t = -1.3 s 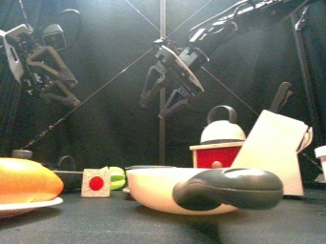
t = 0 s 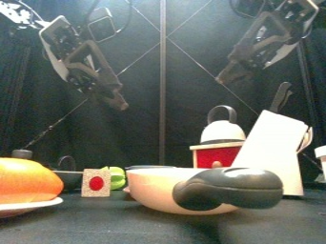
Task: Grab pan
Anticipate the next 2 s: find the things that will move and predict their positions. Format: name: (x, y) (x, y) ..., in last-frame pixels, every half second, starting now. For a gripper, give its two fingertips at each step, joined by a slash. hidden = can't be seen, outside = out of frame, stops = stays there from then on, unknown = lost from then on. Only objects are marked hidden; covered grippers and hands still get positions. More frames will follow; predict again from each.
cream pan with dark gray handle: (200, 190) (200, 190) (200, 190) (196, 190) (187, 189)
left gripper: (122, 87)/(127, 107) (135, 121)/(134, 133) (148, 154)/(141, 159) (154, 176)/(145, 176) (151, 182)/(146, 180)
right gripper: (229, 59)/(217, 80) (239, 57)/(226, 81) (250, 54)/(234, 82) (256, 54)/(240, 83) (257, 55)/(240, 84)

